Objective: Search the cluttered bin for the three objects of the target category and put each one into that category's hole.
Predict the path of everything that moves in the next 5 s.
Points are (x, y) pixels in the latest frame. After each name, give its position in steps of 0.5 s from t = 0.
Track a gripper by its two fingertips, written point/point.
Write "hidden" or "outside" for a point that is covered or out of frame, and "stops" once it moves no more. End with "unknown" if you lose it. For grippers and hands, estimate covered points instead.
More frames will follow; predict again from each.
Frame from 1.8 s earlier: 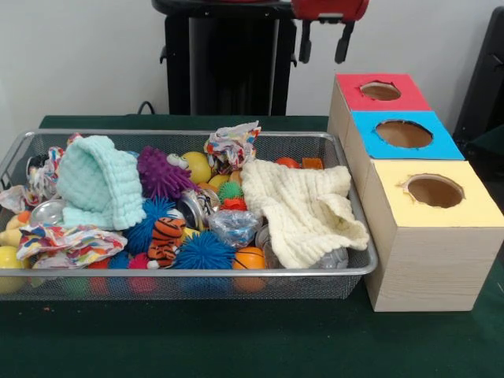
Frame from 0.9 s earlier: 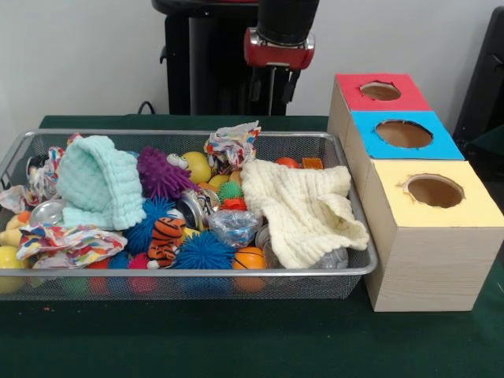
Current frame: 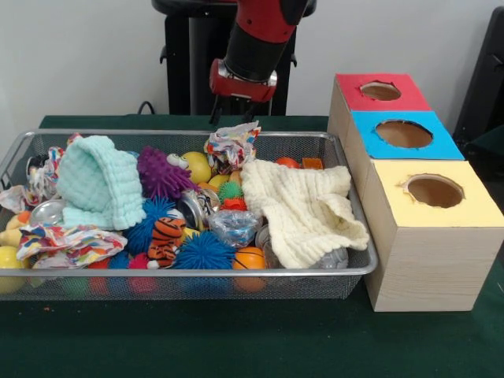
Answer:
gripper: (237, 128)/(215, 125) (231, 136)/(209, 132) (228, 136)/(205, 133) (222, 136)/(200, 132) (223, 135)/(200, 132) (225, 133)/(202, 131) (230, 131)/(206, 129) (237, 128)/(214, 126) (249, 127)/(224, 124) (257, 130)/(231, 128) (256, 140)/(231, 139)

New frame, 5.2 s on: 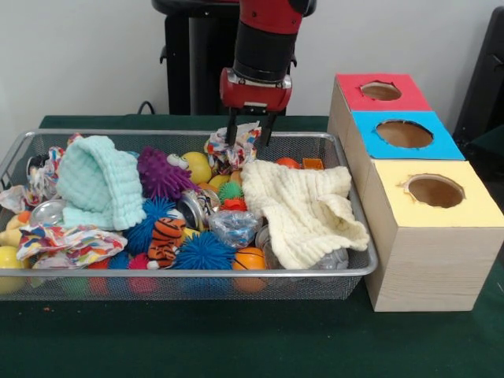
crumpled polka-dot paper: (233, 147) (233, 148) (225, 149) (217, 151) (218, 154) (240, 135) (276, 111) (333, 97) (410, 96) (438, 105) (433, 126)
gripper: (256, 146)/(232, 144) (254, 152)/(231, 150) (241, 154)/(219, 152) (217, 154)/(217, 154) (217, 156)/(217, 156) (237, 140)/(237, 140) (268, 115)/(268, 115) (331, 93)/(331, 93) (419, 91)/(419, 91) (446, 102)/(446, 102) (437, 123)/(437, 123)

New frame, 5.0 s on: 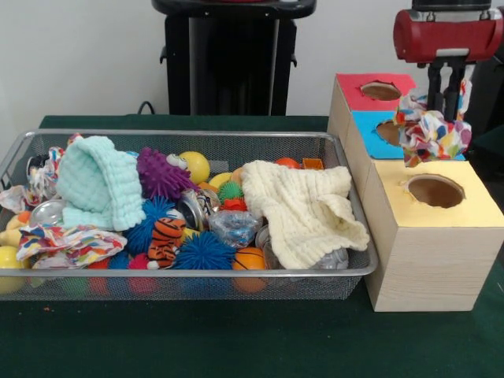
crumpled polka-dot paper: (433, 126) (422, 151) (424, 175) (434, 182) (436, 185) (432, 186) (431, 183) (430, 174) (429, 170) (430, 167) (430, 165)
gripper: (437, 123)/(437, 123) (427, 149)/(427, 149) (428, 179)/(428, 179) (440, 197)/(440, 197) (439, 208)/(439, 208) (441, 214)/(417, 213) (440, 211)/(416, 210) (443, 194)/(418, 193) (447, 174)/(418, 173) (448, 158)/(412, 157) (445, 138)/(408, 138)

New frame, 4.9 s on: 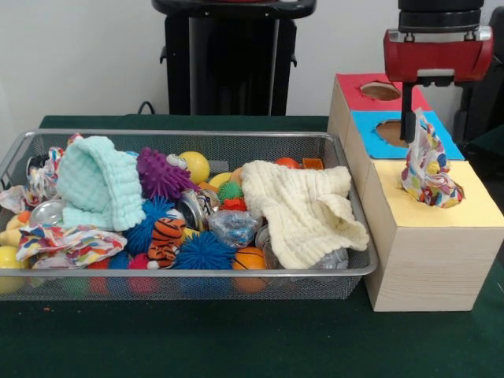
gripper: (446, 142)/(409, 142) (431, 117)/(394, 117) (362, 112)/(326, 110) (286, 122)/(252, 118) (239, 144)/(206, 140) (200, 174)/(168, 169) (156, 201)/(121, 197) (91, 227)/(56, 222) (58, 240)/(25, 235) (78, 246)/(46, 242) (84, 245)/(70, 244)

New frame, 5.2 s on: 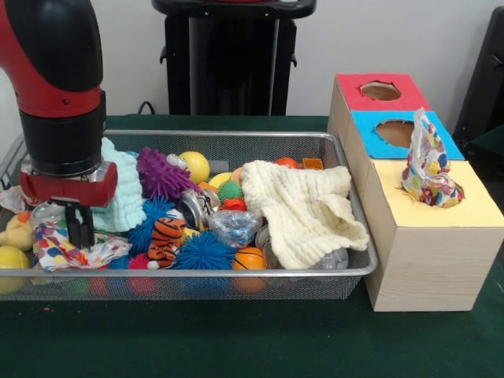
crumpled polka-dot paper: (79, 252) (77, 254) (76, 255) (76, 256) (80, 259) (83, 257) (84, 250) (131, 215) (198, 178) (269, 139) (324, 94)
gripper: (77, 246)/(77, 246) (77, 246)/(72, 245) (90, 247)/(59, 244) (92, 249)/(60, 246) (95, 266)/(68, 264) (86, 266)/(86, 266) (87, 255)/(87, 255) (138, 207)/(138, 207) (209, 173)/(209, 173) (285, 129)/(285, 129) (339, 88)/(339, 88)

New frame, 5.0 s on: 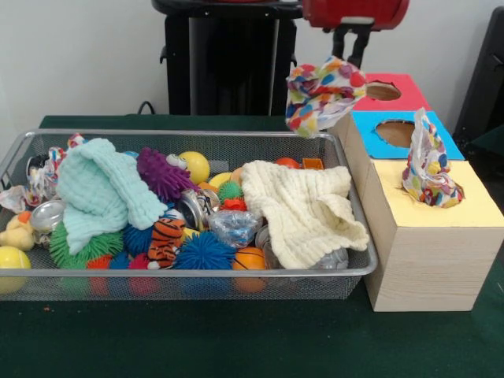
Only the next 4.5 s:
crumpled polka-dot paper: (430, 165) (430, 165) (430, 166) (431, 171) (433, 178) (437, 182) (437, 186) (439, 191) (439, 196) hidden
crumpled polka-dot paper: (324, 94) (389, 79) (414, 92) (414, 119) (423, 141) (451, 145) (460, 151) (452, 159) (440, 165) (424, 174)
gripper: (336, 90)/(336, 90) (398, 74)/(398, 74) (429, 81)/(429, 81) (424, 111)/(424, 111) (433, 135)/(433, 135) (462, 138)/(462, 138) (474, 146)/(474, 146) (465, 163)/(465, 163) (452, 169)/(452, 169) (439, 175)/(439, 175)

